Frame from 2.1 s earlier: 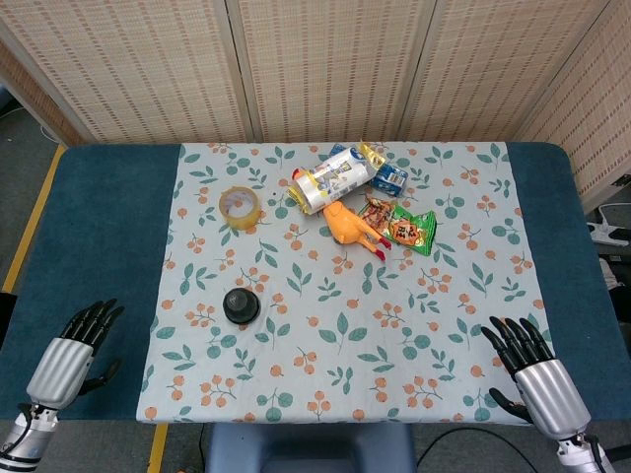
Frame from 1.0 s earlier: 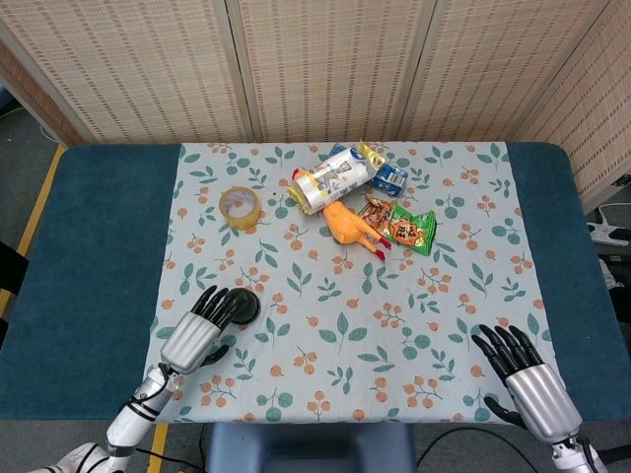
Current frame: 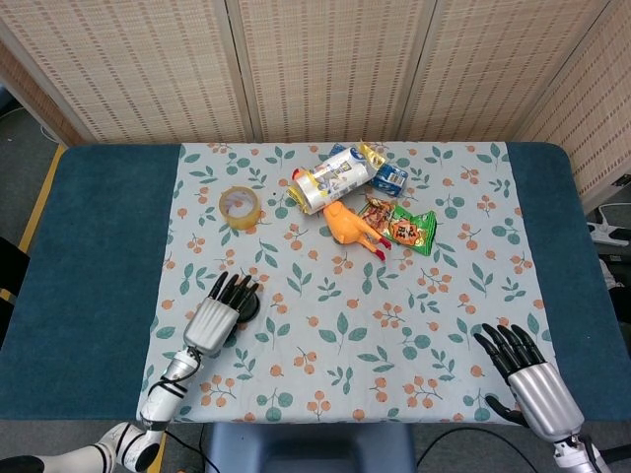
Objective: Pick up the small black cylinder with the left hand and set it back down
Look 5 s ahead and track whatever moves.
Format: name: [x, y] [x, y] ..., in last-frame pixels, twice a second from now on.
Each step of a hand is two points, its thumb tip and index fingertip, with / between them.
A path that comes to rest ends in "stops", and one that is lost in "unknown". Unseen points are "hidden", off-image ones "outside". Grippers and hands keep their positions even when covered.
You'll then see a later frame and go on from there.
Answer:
black cylindrical dice cup cover: [240, 304] [237, 298] [239, 297] [227, 278] [220, 271] [256, 327] [216, 270] [179, 225] [192, 244] [202, 264] [225, 289]
round black base with dice: [243, 306] [240, 301] [242, 300] [230, 280] [224, 274] [265, 332] [226, 271] [180, 219] [203, 246] [206, 267] [228, 292]
left robot hand: [239, 324]/[258, 284] [237, 317]/[255, 277] [238, 315]/[256, 278] [228, 298]/[236, 261] [222, 295]/[222, 253] [257, 351]/[265, 303] [221, 292]/[212, 248] [194, 255]/[200, 233] [202, 267]/[194, 225] [202, 285]/[214, 244] [223, 306]/[244, 274]
right robot hand: [486, 397]/[474, 334] [485, 398]/[473, 335] [484, 399]/[471, 335] [484, 399]/[471, 336] [484, 401]/[470, 338] [482, 403]/[468, 340] [481, 405]/[466, 342] stops

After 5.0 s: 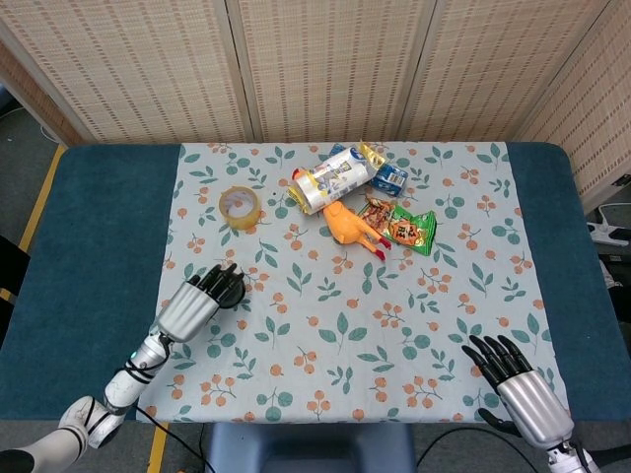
black cylindrical dice cup cover: [225, 289] [227, 299] [227, 300] [227, 300] [227, 300] [226, 300] [226, 300] [227, 300] [229, 301] [230, 301] [215, 288]
round black base with dice: [228, 292] [230, 302] [230, 304] [230, 304] [229, 304] [229, 304] [228, 304] [229, 304] [232, 306] [235, 310] [235, 310]
left robot hand: [223, 306]/[244, 274] [223, 316]/[246, 281] [226, 323]/[248, 283] [228, 326]/[250, 280] [223, 320]/[242, 270] [222, 320]/[237, 269] [222, 320]/[237, 280] [223, 319]/[238, 285] [225, 320]/[240, 286] [226, 322]/[241, 284] [212, 306]/[224, 268]

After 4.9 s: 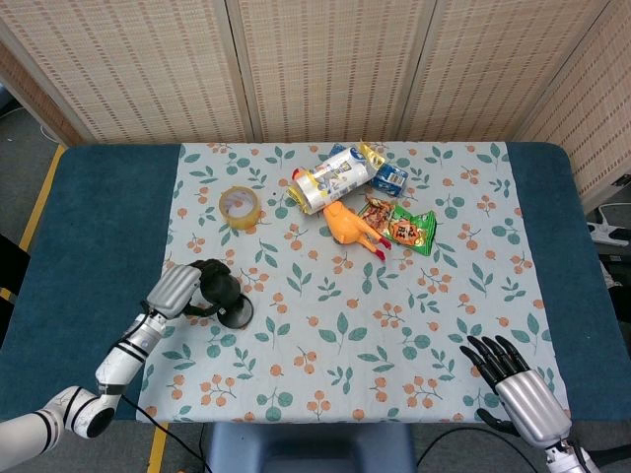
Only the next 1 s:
black cylindrical dice cup cover: [221, 289] [190, 284] [189, 283]
left robot hand: [218, 307]/[230, 271] [188, 302]/[203, 254] [189, 300]/[198, 248]

